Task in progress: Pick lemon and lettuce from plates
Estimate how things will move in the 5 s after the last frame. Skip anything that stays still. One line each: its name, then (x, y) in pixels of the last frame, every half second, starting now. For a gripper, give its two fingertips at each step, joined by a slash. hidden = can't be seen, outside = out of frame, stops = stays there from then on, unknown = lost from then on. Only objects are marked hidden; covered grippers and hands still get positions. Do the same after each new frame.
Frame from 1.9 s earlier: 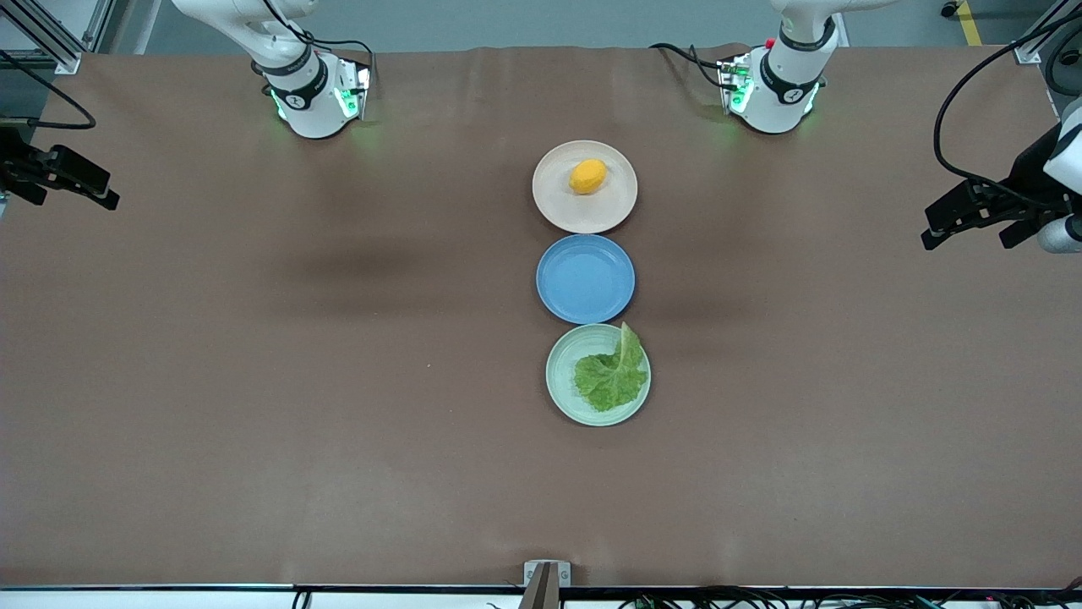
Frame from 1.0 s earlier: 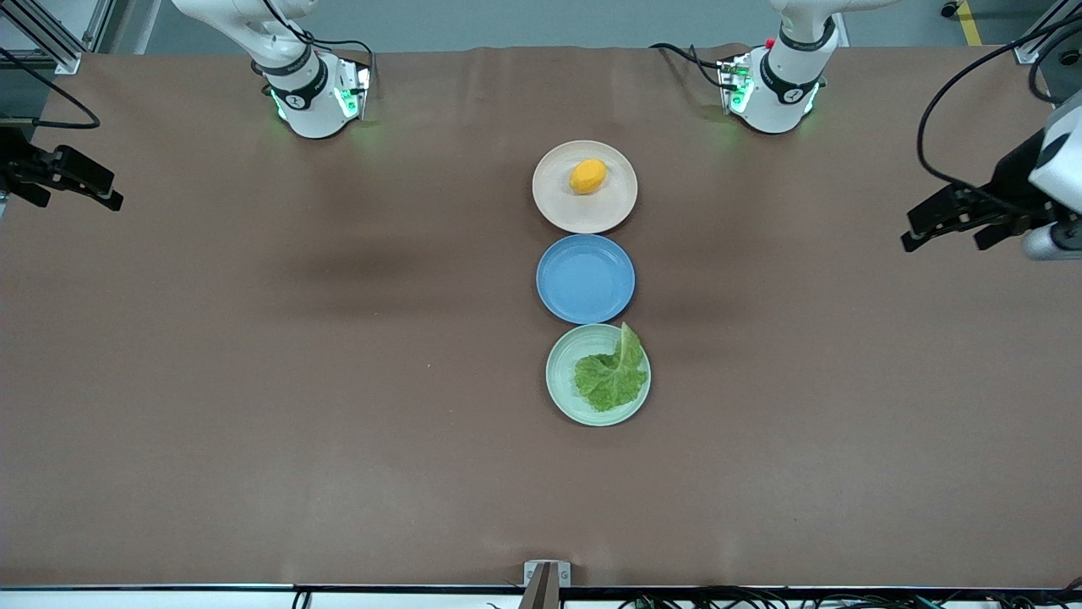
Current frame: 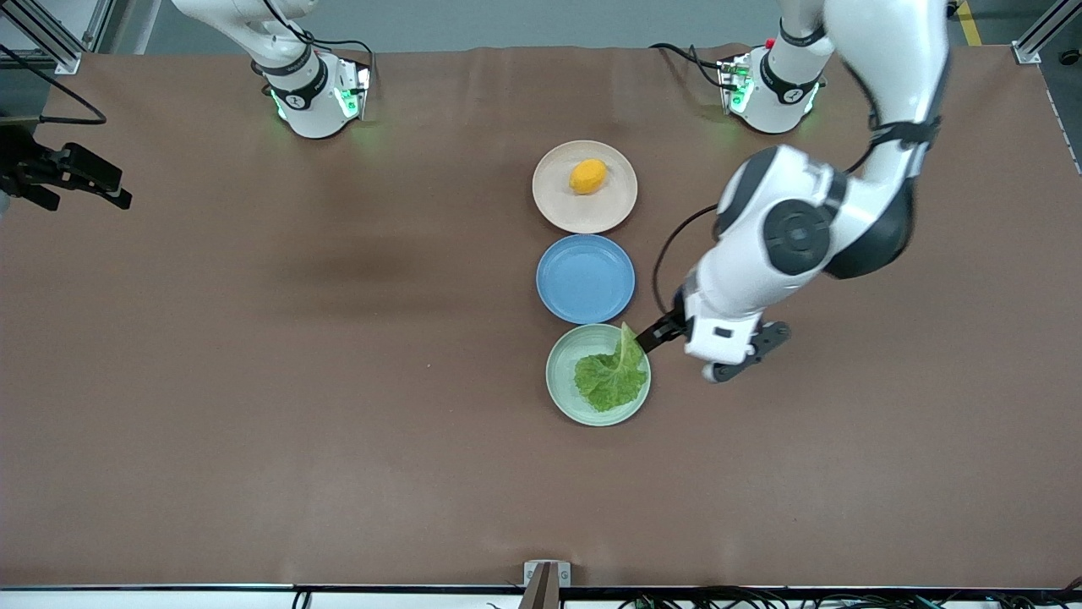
green lettuce leaf: (612, 374) (612, 374) (612, 374) (612, 374) (612, 374) (612, 374) (614, 374) (627, 378) (695, 360) (747, 339) (761, 324)
robot's left gripper: (648, 344)/(691, 316) (596, 370)/(620, 330) (594, 384)/(612, 344) (590, 379)/(606, 346) (592, 380)/(605, 353) (593, 375)/(601, 359) (595, 370)/(596, 368) (597, 378)/(598, 376) (690, 360)/(691, 357) (738, 331)/(739, 329) (750, 314)/(751, 312)
robot's right gripper: (60, 204)/(127, 203) (57, 205)/(126, 202) (57, 205)/(126, 202) (59, 205)/(127, 202) (58, 205)/(125, 203) (86, 238)/(149, 235) (183, 216)/(243, 226) (391, 152)/(442, 175) (509, 137)/(551, 158) (553, 146)/(588, 168) (567, 151)/(595, 178)

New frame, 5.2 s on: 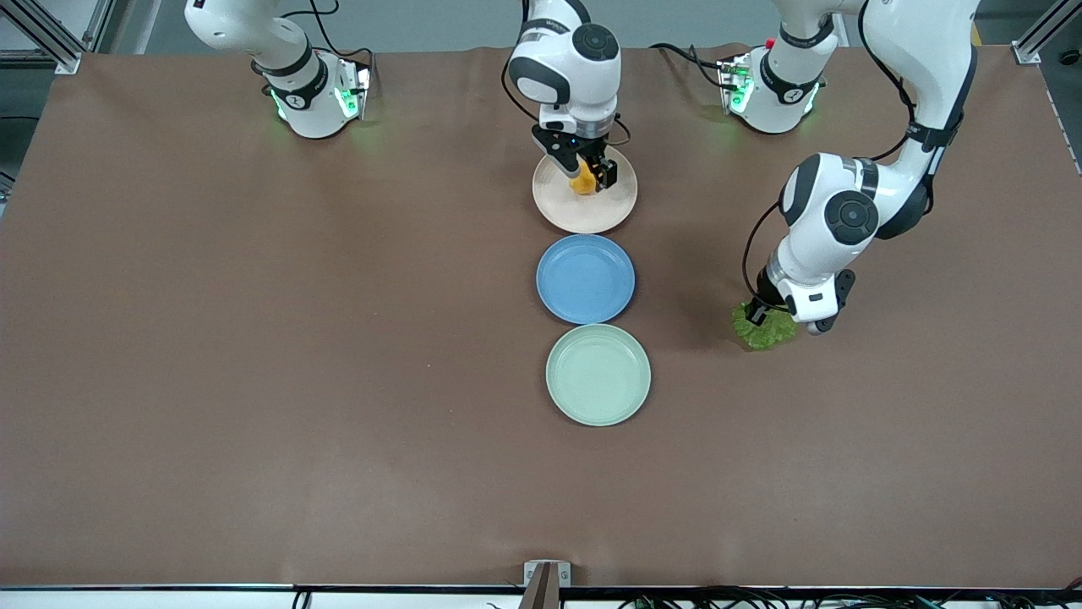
yellow lemon: (588, 176) (588, 176) (587, 179) (555, 200) (464, 262) (377, 303) (329, 312) (303, 313) (308, 315) stops
robot's left gripper: (752, 312)/(753, 310) (749, 306)/(750, 304) (746, 307)/(749, 301) (753, 321)/(770, 288) (771, 336)/(797, 301) (780, 313)/(830, 307) (851, 277)/(909, 276) (923, 231)/(991, 227) (952, 211)/(1026, 207) (953, 222)/(1028, 218) (957, 231)/(1032, 227)
robot's right gripper: (572, 161)/(599, 188) (577, 166)/(602, 192) (580, 174)/(597, 191) (547, 194)/(569, 211) (452, 260)/(480, 272) (356, 307)/(386, 312) (309, 310)/(337, 310) (287, 313)/(316, 312) (291, 317)/(318, 316) (293, 320)/(324, 319) (265, 323)/(311, 319)

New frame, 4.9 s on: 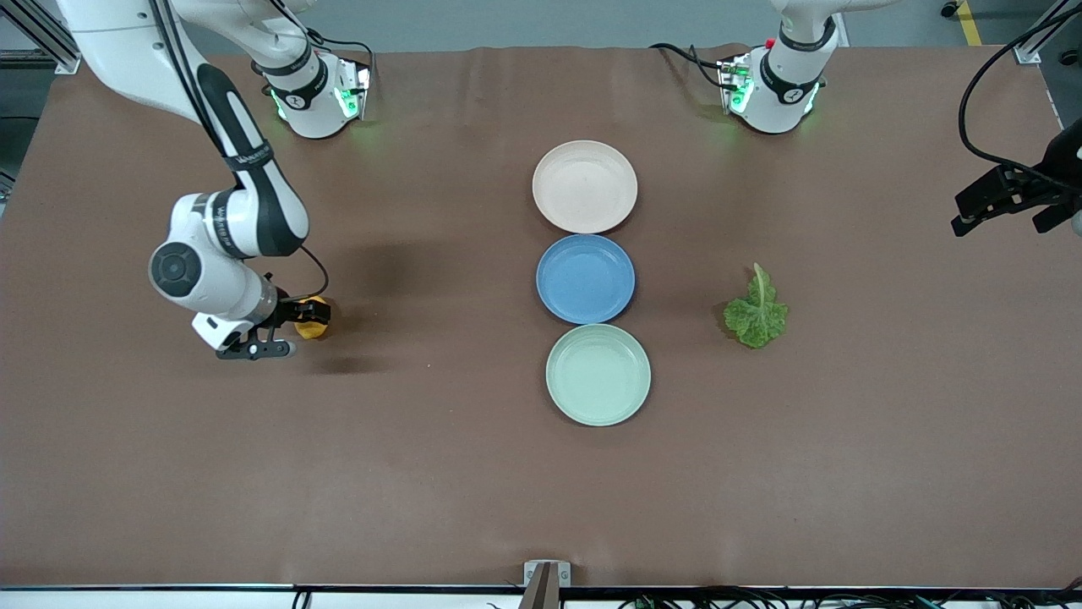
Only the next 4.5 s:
robot's right gripper: (278, 323)/(322, 320) (193, 311)/(245, 306) (111, 281)/(172, 279) (73, 270)/(138, 269) (78, 260)/(143, 259) (67, 252)/(133, 250) (70, 219)/(135, 217) stops

